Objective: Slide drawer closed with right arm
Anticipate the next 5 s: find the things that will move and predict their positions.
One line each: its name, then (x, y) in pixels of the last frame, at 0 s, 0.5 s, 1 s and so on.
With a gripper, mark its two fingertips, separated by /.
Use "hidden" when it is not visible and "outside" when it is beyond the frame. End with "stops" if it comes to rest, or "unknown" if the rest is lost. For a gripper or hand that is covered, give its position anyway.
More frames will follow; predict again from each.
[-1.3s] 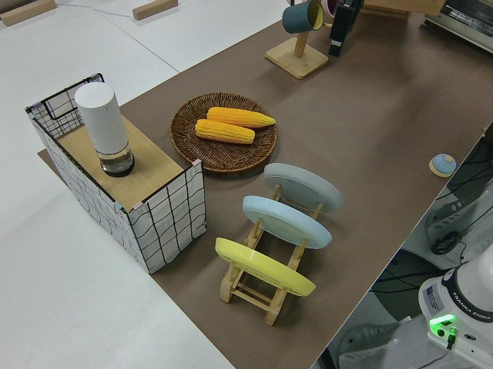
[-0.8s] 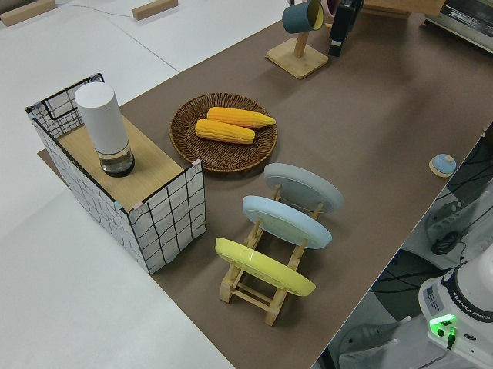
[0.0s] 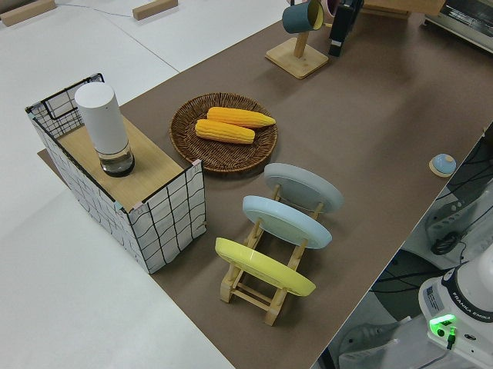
black robot gripper: outside outside outside outside (414, 8)/(418, 9) (405, 7)/(409, 8) (397, 6)/(401, 8) outside outside outside outside

